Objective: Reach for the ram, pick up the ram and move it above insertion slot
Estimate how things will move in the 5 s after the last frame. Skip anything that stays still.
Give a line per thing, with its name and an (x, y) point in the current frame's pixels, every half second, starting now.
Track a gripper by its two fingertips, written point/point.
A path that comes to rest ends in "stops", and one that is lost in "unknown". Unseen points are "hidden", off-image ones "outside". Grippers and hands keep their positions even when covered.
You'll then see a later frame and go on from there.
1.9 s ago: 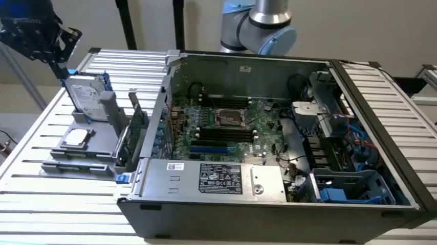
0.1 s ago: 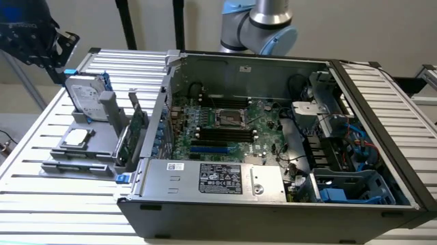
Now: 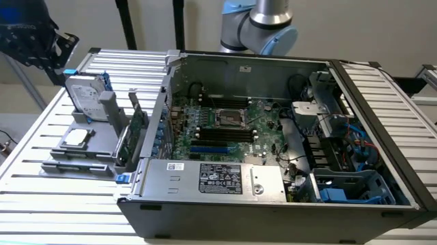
gripper: (62, 82)/(61, 82) (58, 89)/(57, 89) (54, 98)/(54, 98) (50, 107)/(50, 107) (50, 109)/(49, 109) stops

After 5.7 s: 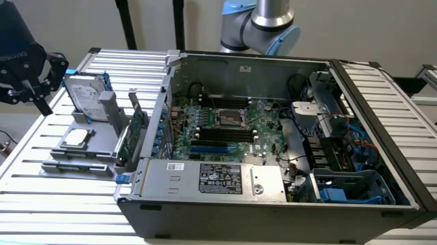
gripper: (48, 112)/(47, 112) (48, 113)/(48, 113) (48, 114)/(48, 115) (49, 116)/(49, 116) (49, 117)/(49, 117) (50, 119)/(50, 119) (51, 120)/(51, 121) (51, 122)/(51, 122) (52, 123)/(51, 123) (52, 123)/(51, 123) (55, 120)/(49, 127)

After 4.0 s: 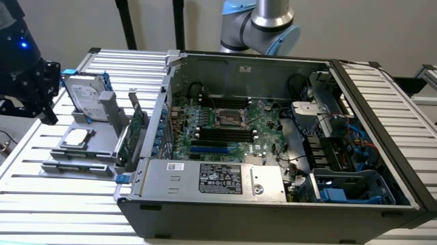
gripper: (52, 123)/(51, 123) (52, 123)/(51, 123) (55, 120)/(49, 127) (59, 121)/(50, 132) (61, 125)/(52, 136) (62, 129)/(54, 140) (63, 134)/(55, 145) (64, 138)/(56, 149) (66, 142)/(58, 154) (68, 145)/(60, 157) (70, 148)/(62, 159)

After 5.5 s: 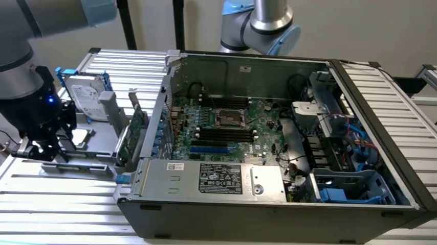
gripper: (71, 151)/(64, 162) (73, 153)/(66, 164) (75, 156)/(68, 167) (76, 158)/(70, 169) (79, 159)/(73, 170) (80, 160)/(74, 170) (81, 162)/(76, 172) (82, 163)/(76, 173) (82, 163)/(76, 173) (80, 167)/(78, 170) (79, 168)/(79, 169)

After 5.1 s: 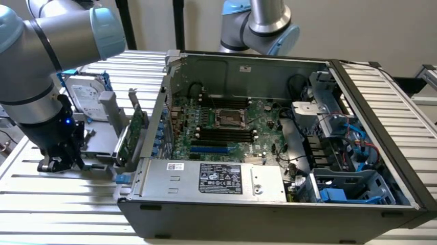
green RAM stick: (76, 167) (76, 167) (76, 167) (76, 167) (75, 167) (75, 166) (73, 164) (71, 161) (69, 157) (66, 152) (65, 145)
gripper: (79, 168)/(79, 169) (79, 168)/(79, 169) (79, 168)/(79, 169) (79, 168)/(79, 169) (79, 167)/(79, 169) (79, 167)/(78, 168) (78, 165)/(77, 166) (76, 163)/(75, 164) (73, 159)/(72, 160) (69, 153)/(68, 154) (67, 146)/(66, 147)

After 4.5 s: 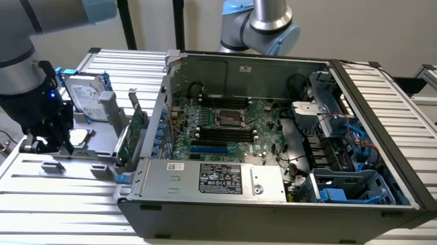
green RAM stick: (66, 152) (65, 145) (64, 139) (64, 131) (68, 122) (73, 114) (79, 106) (91, 102) (104, 100) (117, 98) (130, 95)
gripper: (69, 153)/(68, 154) (67, 146)/(66, 147) (67, 139)/(66, 140) (69, 131)/(68, 132) (73, 123)/(72, 124) (79, 114)/(78, 116) (86, 106)/(85, 107) (96, 99)/(95, 101) (109, 96)/(108, 97) (122, 94)/(122, 96) (137, 93)/(136, 95)

